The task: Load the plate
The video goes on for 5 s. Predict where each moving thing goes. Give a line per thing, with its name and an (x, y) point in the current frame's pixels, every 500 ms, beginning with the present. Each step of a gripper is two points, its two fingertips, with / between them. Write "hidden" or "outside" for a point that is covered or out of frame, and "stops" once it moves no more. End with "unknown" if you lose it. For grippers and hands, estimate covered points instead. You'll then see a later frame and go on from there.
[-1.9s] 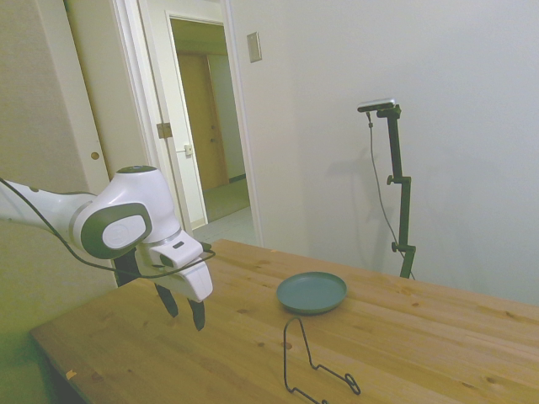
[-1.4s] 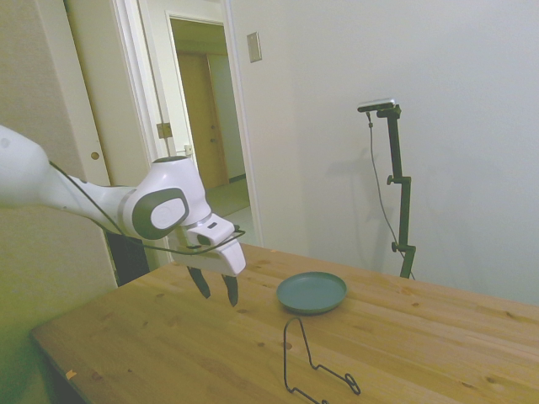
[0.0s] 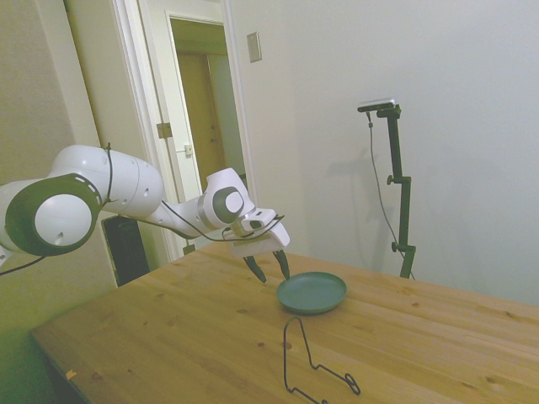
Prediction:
teal plate: (312, 293) (312, 293) (312, 293) (312, 293) (313, 293) (314, 294) (317, 295) (320, 297) (317, 293) (309, 275) (300, 259)
gripper: (286, 275)/(265, 278) (290, 278)/(269, 282) (295, 278)/(274, 283) (300, 280)/(280, 286) (302, 282)/(282, 287) (304, 286)/(284, 290) (299, 289)/(285, 292) (292, 291)/(288, 292) (289, 291)/(289, 291) (279, 259)/(279, 259) (270, 238)/(270, 238)

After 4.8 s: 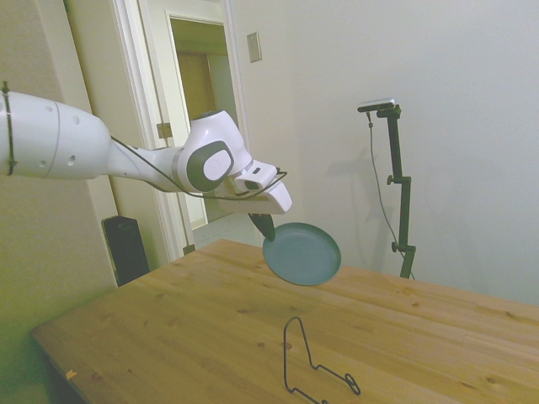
teal plate: (302, 254) (304, 256) (309, 258) (314, 262) (315, 268) (313, 278) (311, 288) (310, 297) (308, 315) (306, 328) (305, 335)
gripper: (272, 237)/(272, 237) (275, 235)/(275, 235) (275, 235)/(275, 235) (283, 228)/(283, 228) (284, 231)/(284, 231) (285, 243)/(285, 243) (283, 247)/(283, 247) (284, 256)/(284, 256) (284, 273)/(284, 273) (282, 284)/(282, 284) (282, 291)/(282, 291)

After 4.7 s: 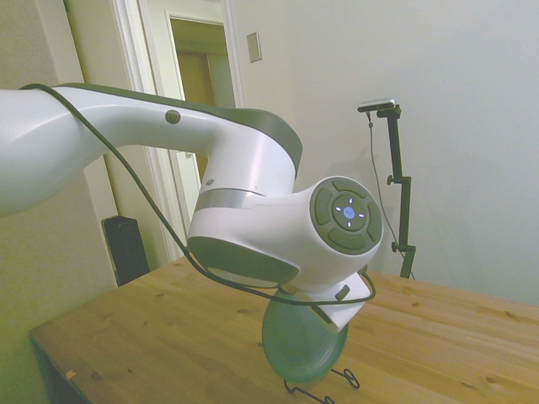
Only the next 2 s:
teal plate: (305, 332) (306, 337) (306, 342) (307, 346) (307, 348)
gripper: (282, 287)/(282, 287) (283, 293)/(283, 293) (282, 298)/(282, 298) (283, 299)/(283, 299) (288, 294)/(276, 280)

